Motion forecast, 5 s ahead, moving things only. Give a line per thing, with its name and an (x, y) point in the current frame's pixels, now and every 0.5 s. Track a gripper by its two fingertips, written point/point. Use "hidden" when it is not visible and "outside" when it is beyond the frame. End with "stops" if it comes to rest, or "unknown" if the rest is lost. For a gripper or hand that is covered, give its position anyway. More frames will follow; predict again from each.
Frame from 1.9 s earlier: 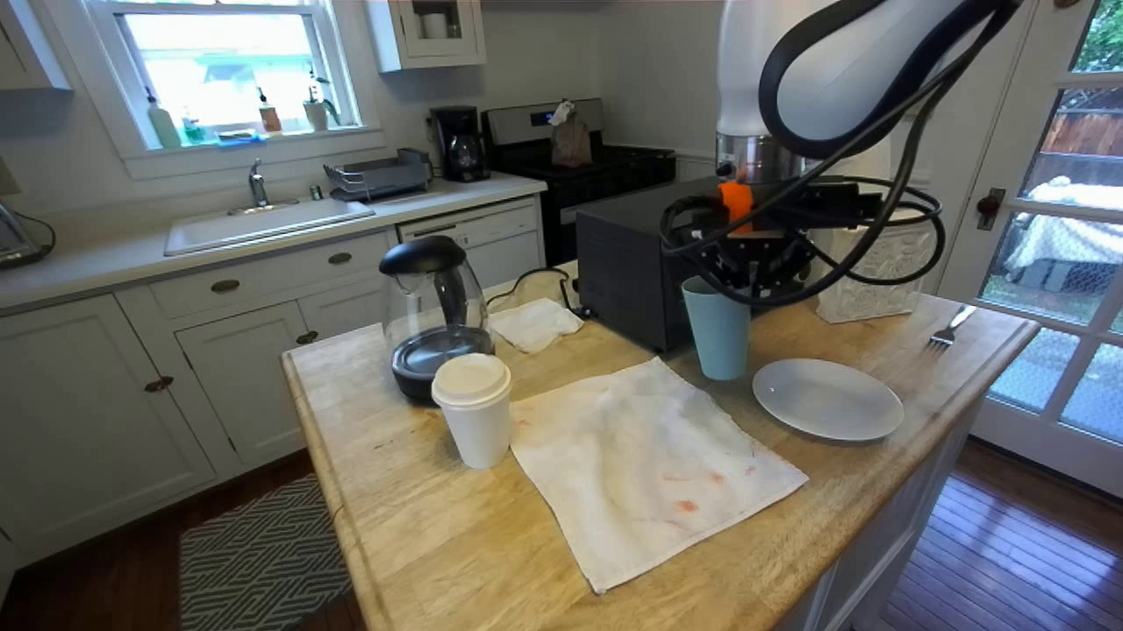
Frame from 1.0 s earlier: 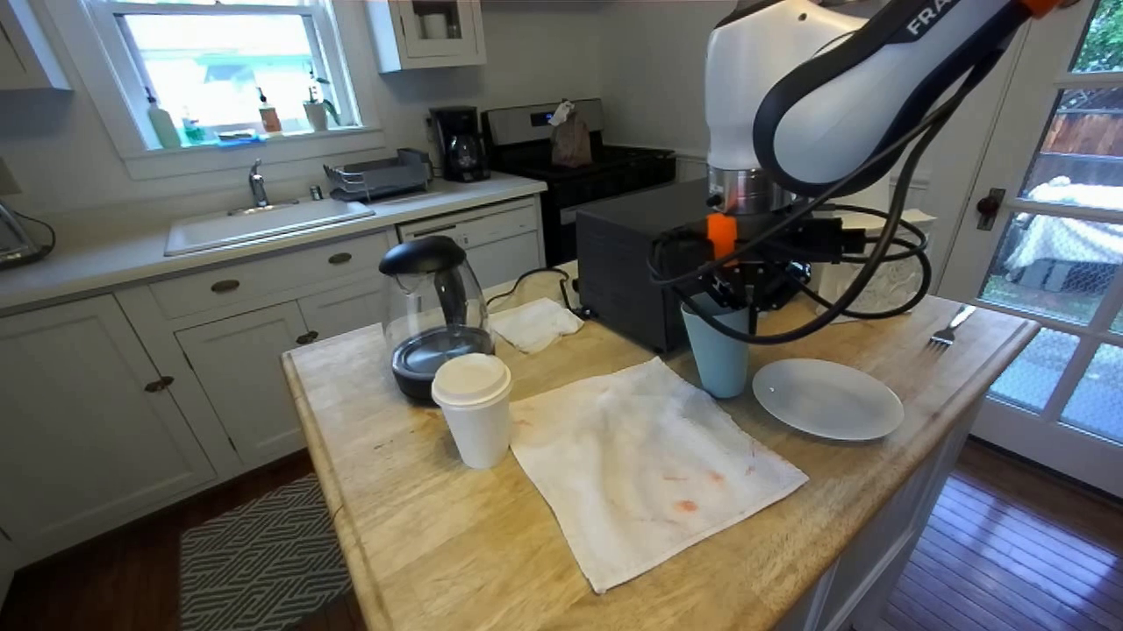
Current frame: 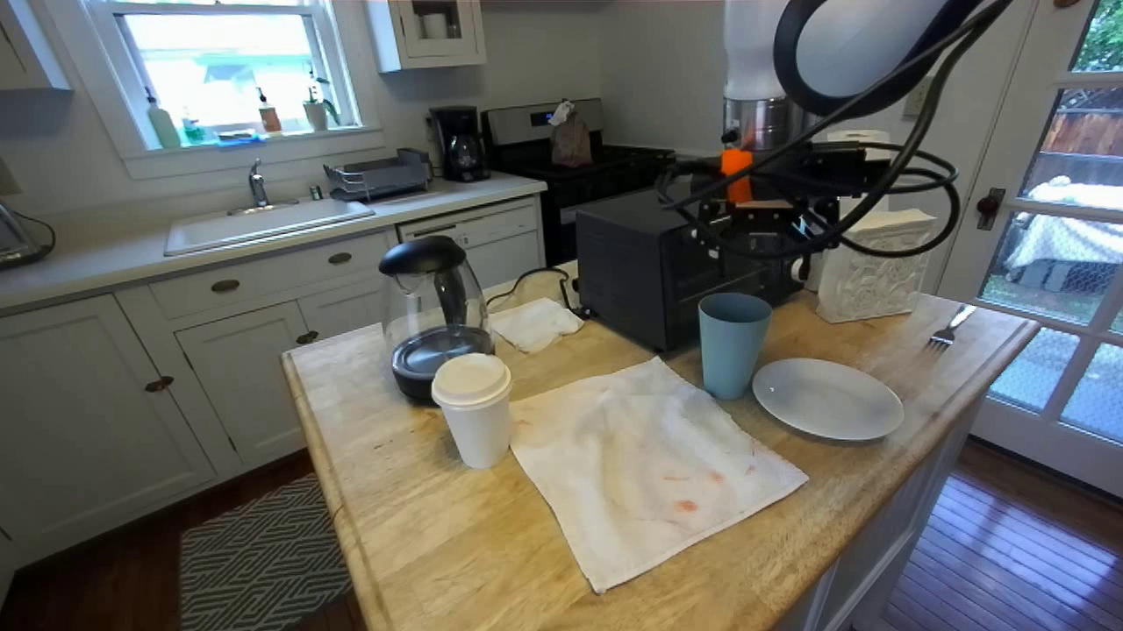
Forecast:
gripper: (800, 275)/(727, 272) (859, 234)/(781, 234) (899, 211)/(821, 214) (908, 214)/(829, 218) (989, 228)/(904, 235) (1014, 271)/(930, 270) (1013, 279)/(930, 277) (999, 298)/(922, 293) (997, 318)/(924, 309) (1006, 334)/(933, 324) (996, 333)/(926, 321)

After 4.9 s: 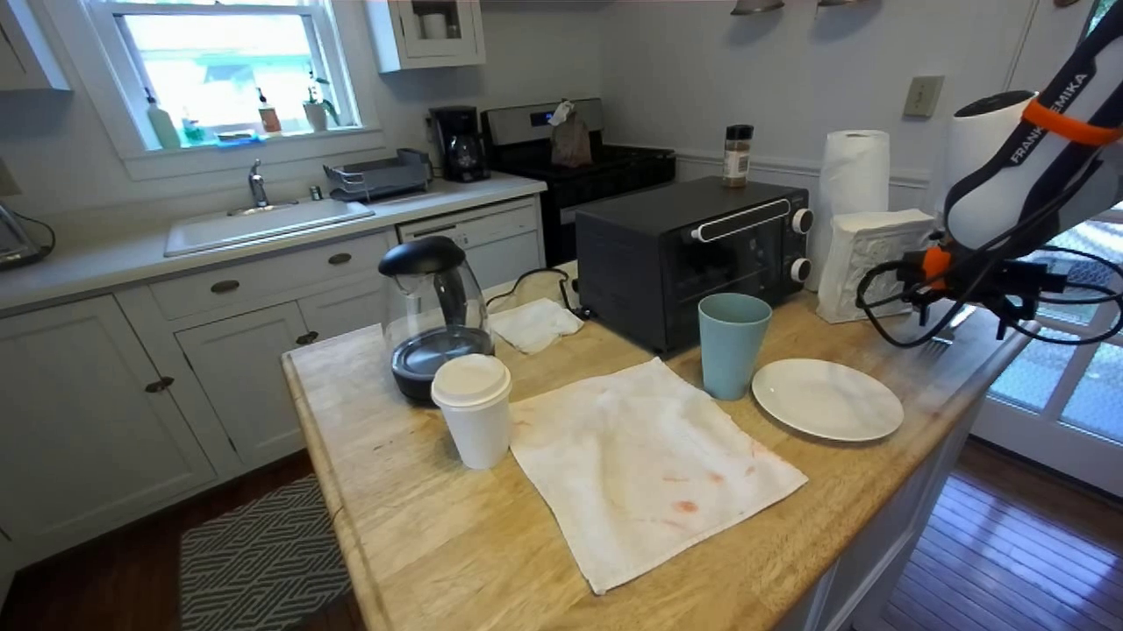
metal fork: (951, 326) (951, 326) (951, 326) (949, 325) (953, 324) (956, 321) (955, 320) (952, 327) (952, 335) (956, 358) (919, 369)
gripper: (997, 335)/(927, 323) (978, 331)/(932, 323) (969, 330)/(927, 322) (949, 327)/(941, 326) (953, 329)/(946, 328) (960, 328)/(952, 327) (961, 325)/(952, 325) (953, 335)/(944, 335) (958, 340)/(949, 340) (964, 365)/(954, 364) (925, 371)/(915, 369)

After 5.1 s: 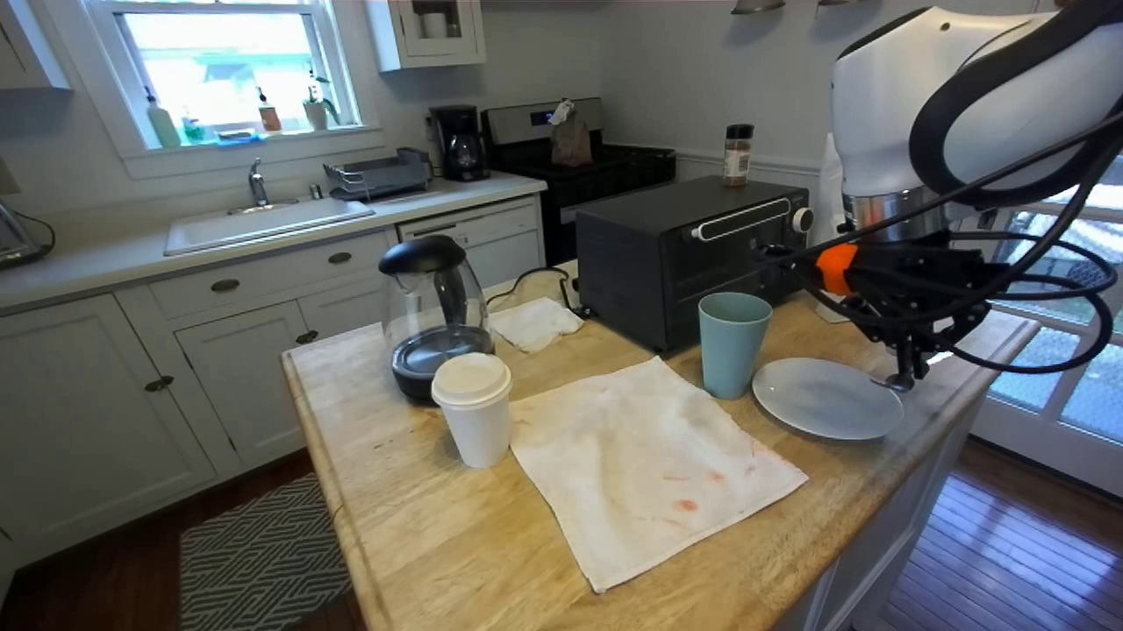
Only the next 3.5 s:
metal fork: (912, 370) (871, 376) (848, 390) (836, 396) stops
gripper: (918, 372)/(908, 370) (874, 379)/(865, 377) (844, 398)/(836, 395) (836, 404)/(827, 401) (852, 407)/(812, 394) (877, 387)/(801, 365) (925, 332)/(838, 324) (941, 270)/(855, 276)

